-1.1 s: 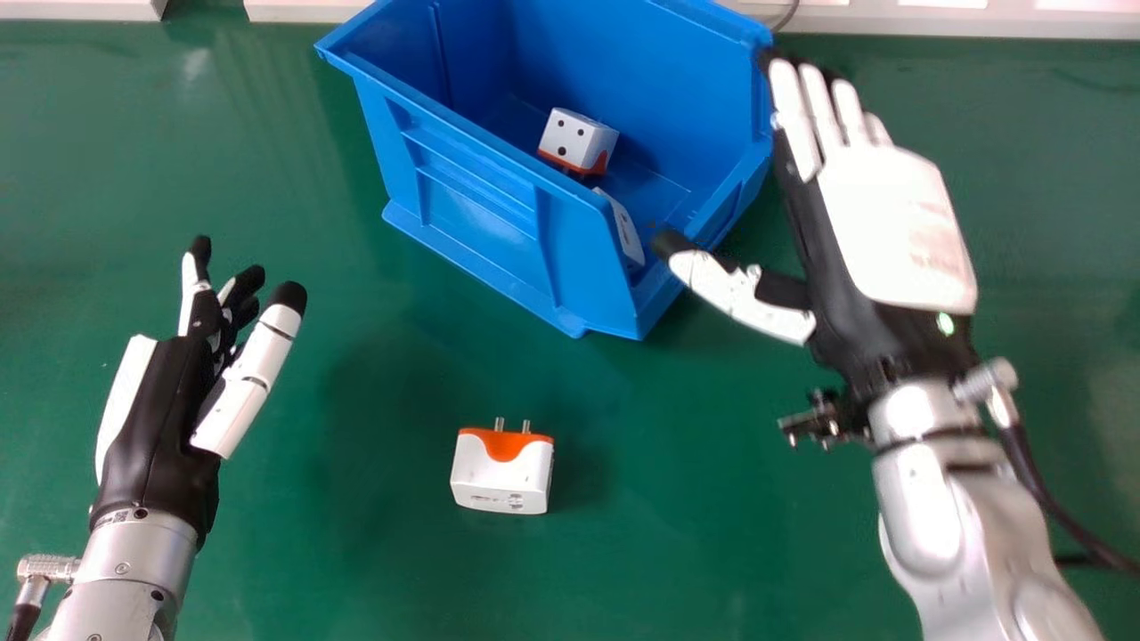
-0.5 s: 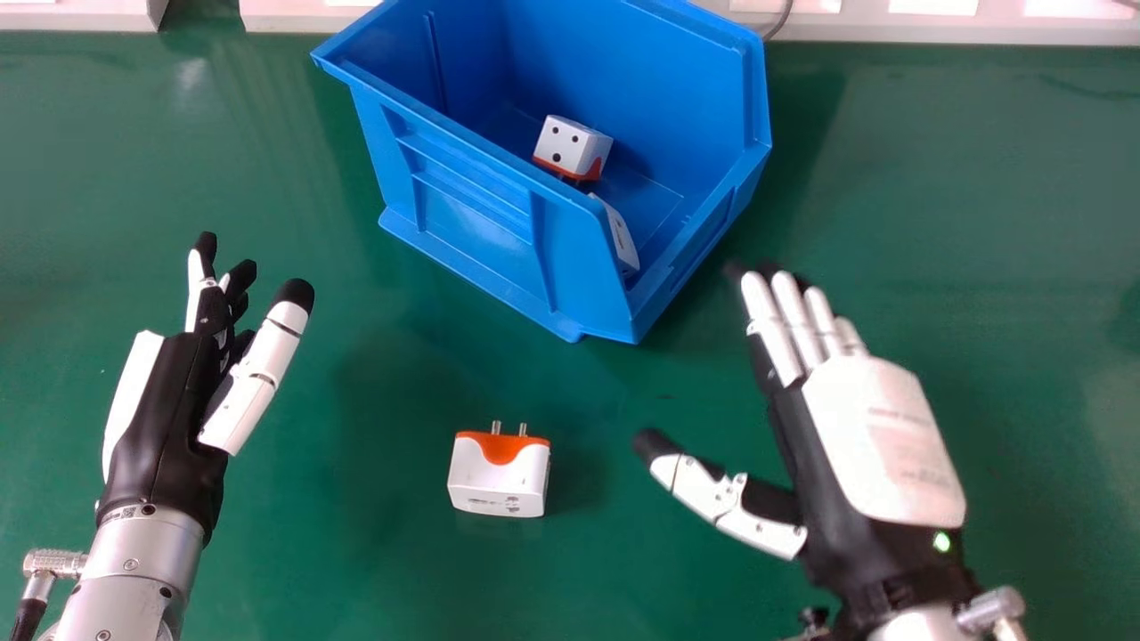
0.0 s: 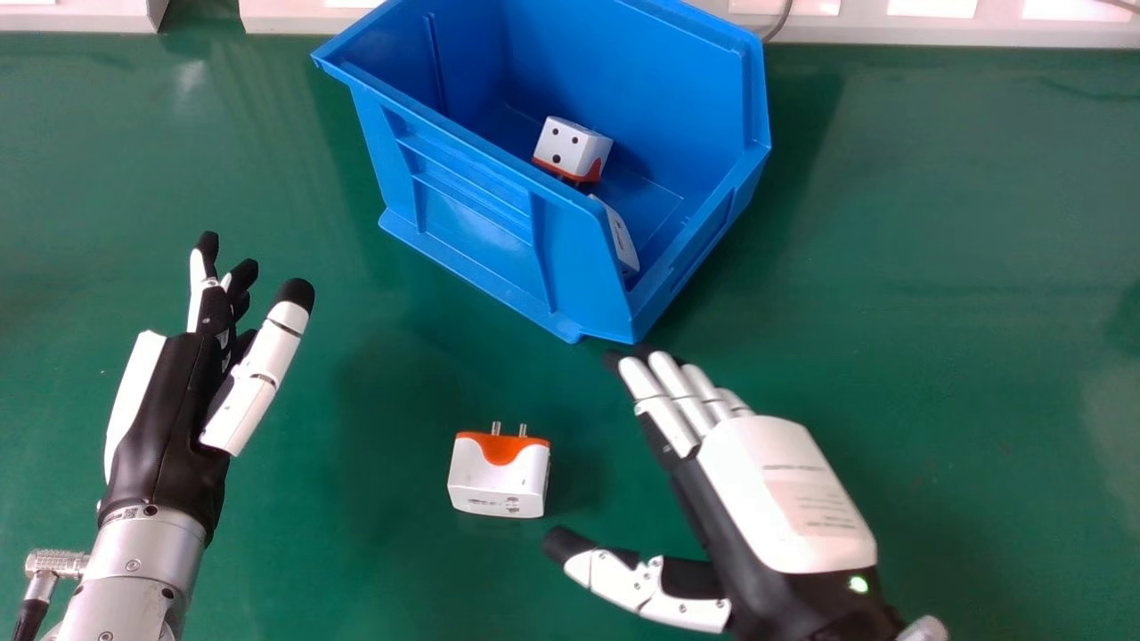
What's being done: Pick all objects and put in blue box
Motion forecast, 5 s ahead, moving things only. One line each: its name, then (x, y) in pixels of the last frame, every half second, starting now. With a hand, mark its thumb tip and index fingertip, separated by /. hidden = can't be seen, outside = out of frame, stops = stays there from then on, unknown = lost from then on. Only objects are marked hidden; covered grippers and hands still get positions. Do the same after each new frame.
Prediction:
white and orange plug adapter: (499, 472) (499, 472) (499, 472) (499, 472) (496, 464) (499, 468) (514, 499) (578, 481) (702, 404) (759, 296) (752, 187)
right robot hand: (552, 541)/(611, 358) (501, 552)/(533, 372) (500, 537)/(514, 375) (504, 529)/(509, 379) (496, 512)/(506, 394) (499, 514)/(512, 422) (525, 558)/(526, 456) (578, 548)/(592, 438) (684, 473)/(727, 365) (735, 360)/(783, 257) (729, 244)/(761, 144)

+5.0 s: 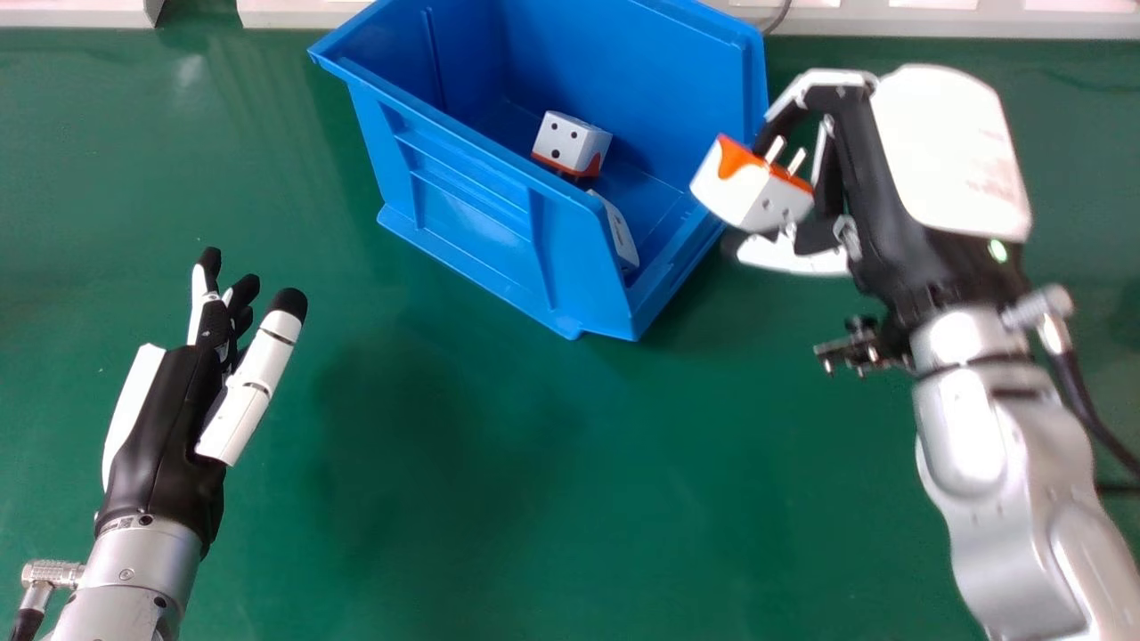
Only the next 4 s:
white and orange plug adapter: (752, 187) (680, 96) (600, 71) (556, 82) (543, 93) (493, 140) (498, 147) stops
right robot hand: (729, 244)/(761, 144) (663, 158)/(684, 55) (602, 132)/(613, 28) (564, 142)/(574, 42) (558, 132)/(571, 33) (533, 118)/(590, 5) (660, 219)/(779, 31) (804, 294)/(964, 111) (905, 316)/(1003, 201)

